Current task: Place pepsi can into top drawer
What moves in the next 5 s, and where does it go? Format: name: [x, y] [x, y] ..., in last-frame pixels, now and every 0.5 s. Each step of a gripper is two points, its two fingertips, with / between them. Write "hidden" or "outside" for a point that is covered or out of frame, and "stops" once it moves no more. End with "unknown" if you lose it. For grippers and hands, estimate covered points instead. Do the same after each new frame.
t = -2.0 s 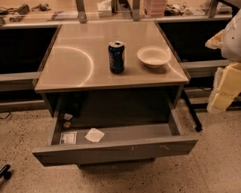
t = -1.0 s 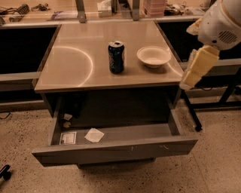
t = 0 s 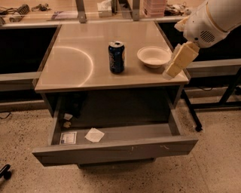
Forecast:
blue Pepsi can: [117, 57] [117, 57] [117, 57] [117, 57] [117, 57] [117, 57] [117, 57] [117, 56] [117, 56] [118, 57] [120, 62]
robot gripper with yellow fingers: [166, 77]/[175, 26] [156, 72]/[166, 25] [145, 67]/[158, 24] [137, 64]/[148, 23] [130, 64]/[139, 26] [121, 64]/[130, 28] [115, 65]/[123, 29] [114, 62]/[120, 32] [113, 59]/[118, 36] [113, 59]/[116, 40] [116, 64]/[117, 46]

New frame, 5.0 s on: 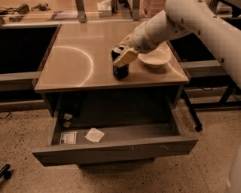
blue Pepsi can: [120, 62] [119, 73] [118, 80] [118, 88] [117, 98] [116, 109] [116, 115] [118, 118] [120, 121] stops
robot gripper with yellow fingers: [116, 64]/[117, 46] [114, 75]/[115, 55] [113, 84]/[114, 62] [113, 92]/[112, 71] [113, 103]/[111, 83] [112, 115]/[109, 96] [112, 121]/[110, 102] [114, 124]/[112, 105] [117, 126]/[114, 109] [117, 126]/[116, 108] [117, 127]/[117, 108]

